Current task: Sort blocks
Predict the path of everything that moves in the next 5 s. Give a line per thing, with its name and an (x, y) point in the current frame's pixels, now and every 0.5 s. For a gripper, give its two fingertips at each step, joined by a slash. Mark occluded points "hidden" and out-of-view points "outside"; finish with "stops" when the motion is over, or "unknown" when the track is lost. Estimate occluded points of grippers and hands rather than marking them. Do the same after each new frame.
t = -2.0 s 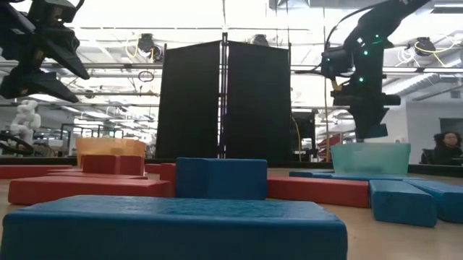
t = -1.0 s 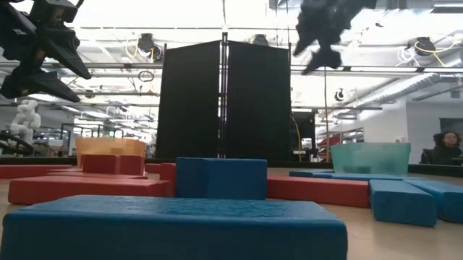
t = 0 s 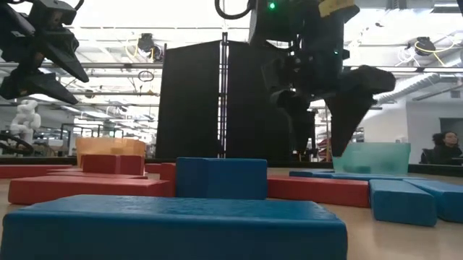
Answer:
blue block: (318, 174) (318, 174) (320, 174) (324, 129) (328, 85) (350, 94) (364, 131) (367, 165) stops
robot's left gripper: (76, 103)/(88, 83) (75, 104)/(86, 85) (75, 104)/(86, 85) (74, 105)/(86, 86) (74, 105)/(86, 86) (74, 105)/(86, 85) (73, 105)/(85, 85) (73, 105)/(85, 85) (73, 105)/(85, 86) (71, 107)/(83, 88) (69, 108)/(80, 90)
robot's right gripper: (333, 158)/(301, 154) (333, 197)/(300, 188) (320, 185)/(312, 183) (289, 108)/(286, 108) (318, 76)/(319, 75) (346, 95)/(348, 95) (358, 133)/(361, 133) (358, 140)/(366, 139) (317, 65)/(322, 80) (299, 31)/(294, 57) (350, 141)/(330, 158)

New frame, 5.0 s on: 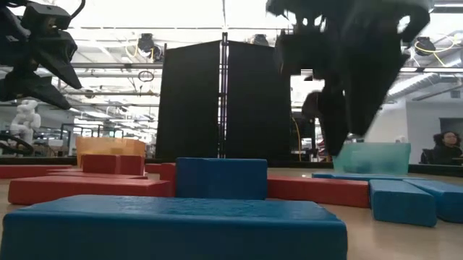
blue block: (348, 178) (348, 178) (335, 176) (336, 176) (310, 149) (266, 106) (293, 87) (339, 82) (357, 107) (372, 135) (373, 163)
robot's right gripper: (350, 141)/(330, 158) (349, 196)/(334, 192) (331, 179)/(326, 173) (330, 188)/(325, 183) (328, 183)/(328, 182) (260, 108)/(261, 109) (290, 89)/(291, 89) (335, 84)/(337, 84) (364, 109)/(367, 109) (363, 129)/(366, 129) (358, 129)/(367, 130)

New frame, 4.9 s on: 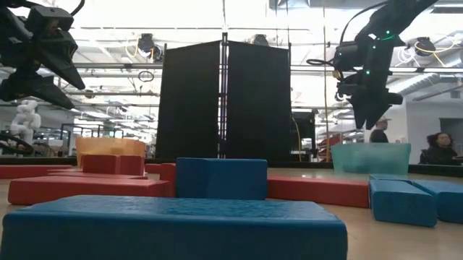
blue block: (391, 181) (391, 181) (391, 181) (391, 181) (391, 181) (391, 181) (371, 162) (337, 132) (331, 119) (342, 117) (354, 119)
robot's right gripper: (359, 129)/(368, 130) (335, 105)/(343, 112) (331, 33)/(331, 54) (331, 19)/(319, 45) (403, 143)/(353, 156) (414, 202)/(352, 193) (381, 202)/(368, 200) (347, 149)/(341, 148) (332, 114)/(331, 114) (346, 115)/(347, 114) (356, 122)/(359, 122)

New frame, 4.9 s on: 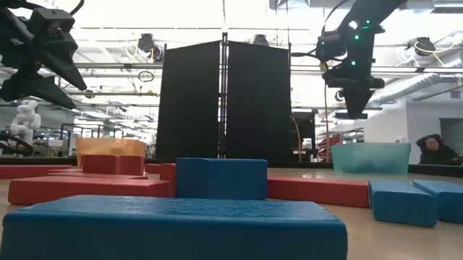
blue block: (352, 116) (362, 129) (360, 129) (362, 132) (363, 148) (365, 160) stops
blue block: (446, 199) (446, 199) (446, 199) (446, 199) (446, 199) (446, 199) (446, 199) (446, 199) (435, 199) (413, 199) (415, 199)
blue block: (402, 202) (402, 202) (402, 202) (402, 202) (402, 202) (402, 202) (402, 202) (402, 202) (389, 201) (365, 200) (365, 200)
red block: (318, 191) (318, 191) (318, 191) (318, 191) (318, 191) (318, 191) (318, 191) (318, 191) (309, 190) (291, 188) (289, 188)
robot's right gripper: (353, 118)/(355, 118) (364, 131)/(367, 131) (359, 131)/(362, 131) (362, 132)/(369, 131) (347, 125)/(355, 127) (294, 49)/(293, 75) (400, 99)/(352, 130) outside/(404, 200) (449, 215)/(396, 204) (386, 198)/(383, 197) (331, 110)/(293, 113)

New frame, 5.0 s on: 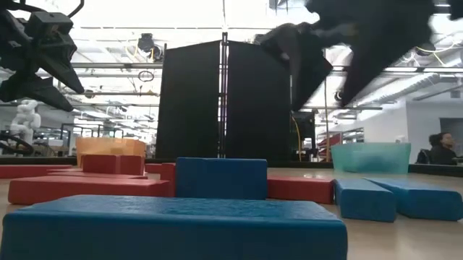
blue block: (415, 199) (405, 197) (372, 187) (364, 184) (356, 181) (352, 179) (354, 179) (357, 178) hidden hidden hidden
blue block: (365, 200) (363, 199) (337, 187) (330, 184) (324, 180) (320, 178) stops
red block: (289, 188) (287, 188) (276, 187) stops
robot's right gripper: (331, 110)/(293, 113) (443, 211)/(347, 190) (403, 213)/(355, 194) (344, 165)/(315, 150) (368, 168)/(338, 157) (355, 169)/(331, 161) (350, 170)/(330, 163) (381, 193)/(360, 185) (425, 198)/(400, 191) outside/(435, 128) outside

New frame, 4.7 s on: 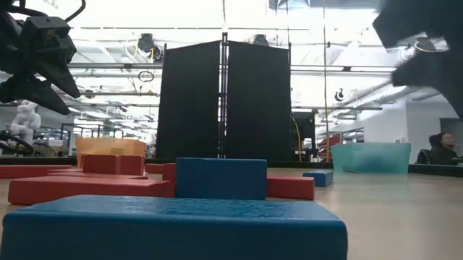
blue block: hidden hidden hidden hidden (417, 142) (365, 102) (365, 119) (363, 151) (362, 165) stops
robot's right gripper: outside outside outside outside (427, 146)/(423, 146) (358, 100)/(361, 100) (357, 119)/(361, 118) (358, 142)/(366, 140) (343, 126)/(357, 126) (307, 73)/(318, 87) (288, 50)/(295, 74)

